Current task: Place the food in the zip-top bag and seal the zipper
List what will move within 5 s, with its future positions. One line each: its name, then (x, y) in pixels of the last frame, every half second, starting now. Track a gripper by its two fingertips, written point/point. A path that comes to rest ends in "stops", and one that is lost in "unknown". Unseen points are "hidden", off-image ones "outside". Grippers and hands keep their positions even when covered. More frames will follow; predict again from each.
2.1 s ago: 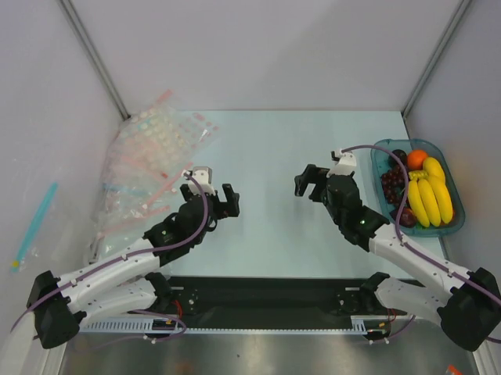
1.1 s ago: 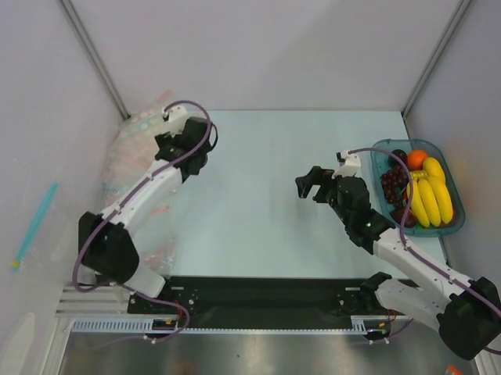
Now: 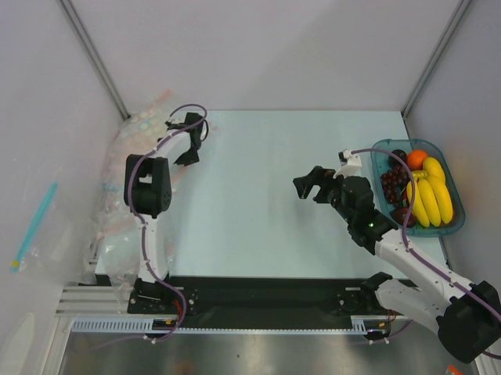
clear zip-top bag with pink dots: (153, 162) (153, 162) (153, 162) (153, 162) (153, 162) (153, 162) (155, 160) (175, 160) (209, 165) (217, 167) (221, 169)
robot's left gripper: (165, 169)/(184, 165) (169, 171)/(184, 167) (178, 171)/(178, 171) (170, 163)/(191, 157) (168, 168)/(189, 163) (169, 172)/(184, 166) (177, 173)/(177, 173) (199, 145)/(199, 145) (234, 173)/(234, 173) (229, 174)/(229, 174) (236, 179)/(236, 179)
robot's right gripper: (295, 179)/(318, 181) (296, 180)/(318, 182) (297, 180)/(319, 181) (297, 179)/(320, 181) (297, 180)/(319, 181) (299, 180)/(320, 182) (299, 179)/(320, 182) (294, 181)/(314, 183) (269, 202)/(285, 193) (245, 224)/(257, 211) (240, 226)/(251, 214)

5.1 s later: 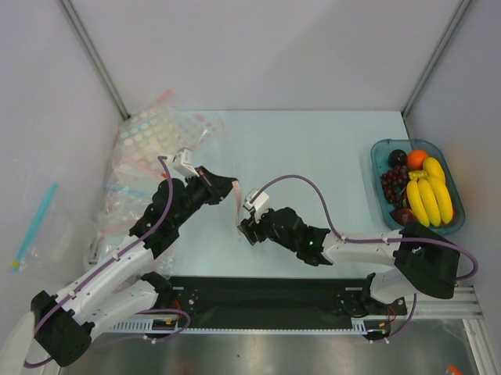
clear zip-top bag with pink dots: (222, 169) (221, 171) (221, 178) (226, 187) (233, 188) (241, 189) (254, 185) (269, 179) (274, 173) (281, 166) (289, 158)
robot's left gripper: (236, 179)/(236, 179) (236, 180)/(237, 179) (237, 182)/(238, 182) (240, 184)/(242, 184) (239, 175)/(252, 174) (233, 171)/(252, 171) (209, 165)/(227, 162) (198, 166)/(217, 161) (245, 172)/(273, 183) (269, 184)/(292, 199) (272, 184)/(290, 196)
robot's right gripper: (238, 226)/(250, 213) (242, 219)/(252, 210) (249, 210)/(256, 205) (256, 203)/(256, 203) (262, 193)/(262, 193) (265, 194)/(265, 194) (273, 192)/(273, 192) (292, 186)/(292, 186) (300, 183)/(300, 183) (299, 180)/(299, 180) (296, 181)/(296, 181)

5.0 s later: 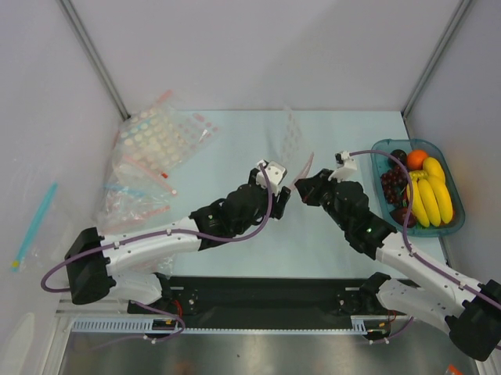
clear zip-top bag with pink dots: (290, 158) (295, 159) (289, 167) (253, 181) (258, 179) (264, 176) (269, 180) (274, 185) (275, 186) (273, 184) (268, 180)
robot's left gripper: (272, 184)/(289, 195) (277, 186)/(287, 192) (273, 183)/(273, 183) (264, 175)/(264, 175) (272, 188)/(272, 188) (269, 185)/(269, 185) (276, 186)/(276, 186) (281, 187)/(282, 188) (272, 184)/(286, 191) (276, 190)/(276, 190) (253, 178)/(253, 178)
robot's right gripper: (296, 181)/(296, 181) (294, 180)/(294, 180) (293, 181)/(293, 181) (285, 189)/(285, 189) (288, 189)/(288, 189) (295, 188)/(302, 190) (287, 189)/(298, 192) (290, 190)/(290, 190) (285, 191)/(285, 191) (286, 191)/(286, 191) (290, 194)/(296, 196)

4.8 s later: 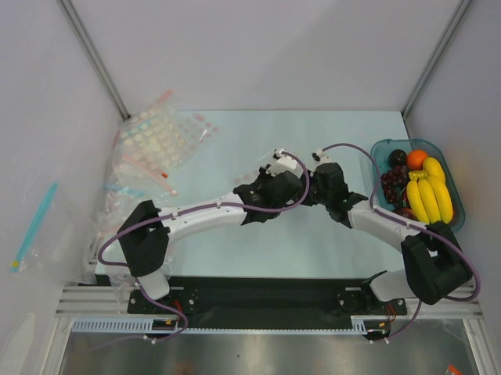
robot's left gripper: (260, 180)/(260, 180) (263, 182)/(263, 182) (271, 186)/(271, 186) stops
robot's right gripper: (288, 194)/(289, 194) (290, 191)/(305, 196) (292, 186)/(309, 190) (322, 171)/(341, 177) (368, 169)/(397, 180) (394, 173)/(424, 177) (403, 179)/(431, 181) (416, 180)/(437, 182) (440, 174)/(441, 175) (414, 177)/(440, 185) (422, 186)/(443, 198)

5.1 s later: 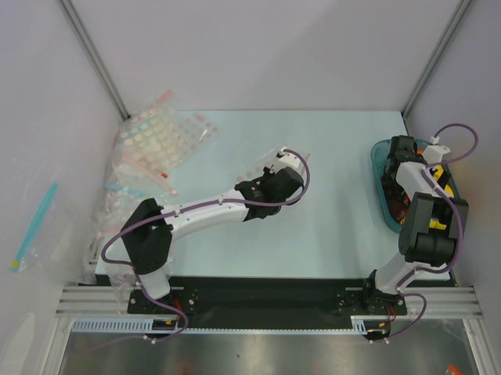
clear zip-top bag with pink dots: (269, 180) (269, 180) (269, 180) (270, 180) (272, 180) (273, 180) (271, 179) (272, 179) (274, 182) (275, 185) (278, 188)
bunch of yellow bananas: (434, 200) (448, 194) (454, 187) (415, 169) (353, 176) (335, 175) (319, 177) (319, 178) (317, 178) (311, 179) (298, 185)
robot's left gripper: (270, 185)/(270, 185) (270, 185)/(270, 185) (270, 185)/(270, 185) (270, 185)/(270, 185) (272, 188)/(272, 188) (273, 186)/(273, 186) (272, 186)/(272, 186) (269, 183)/(269, 183) (278, 186)/(278, 186) (282, 190)/(282, 190) (283, 191)/(283, 191)
robot's right gripper: (424, 188)/(443, 201) (444, 200)/(453, 209) (459, 190)/(464, 197) (411, 159)/(419, 166) (361, 177)/(370, 181) (348, 176)/(356, 177) (333, 176)/(342, 176) (337, 176)/(345, 176) (331, 177)/(339, 177) (327, 178)/(336, 180) (308, 184)/(316, 185)

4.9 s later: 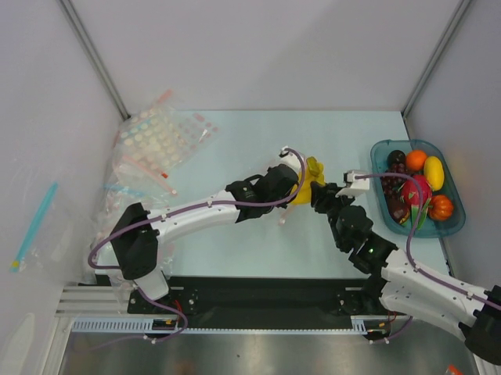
clear zip-top bag with pink dots: (276, 187) (282, 190) (283, 191) (282, 198) (275, 191) (274, 192) (275, 192) (275, 192) (274, 192) (276, 194) (280, 198)
bunch of yellow bananas: (300, 184) (293, 188) (290, 188) (279, 201) (272, 195) (272, 196) (272, 197) (272, 198) (271, 197) (271, 199) (272, 203)
robot's right gripper: (314, 182)/(322, 183) (306, 186)/(315, 187) (303, 187)/(312, 188) (295, 185)/(317, 184) (300, 185)/(315, 185) (297, 185)/(313, 185) (282, 190)/(302, 185) (280, 191)/(294, 187) (275, 197)/(281, 194) (288, 184)/(301, 179) (281, 190)/(297, 181)

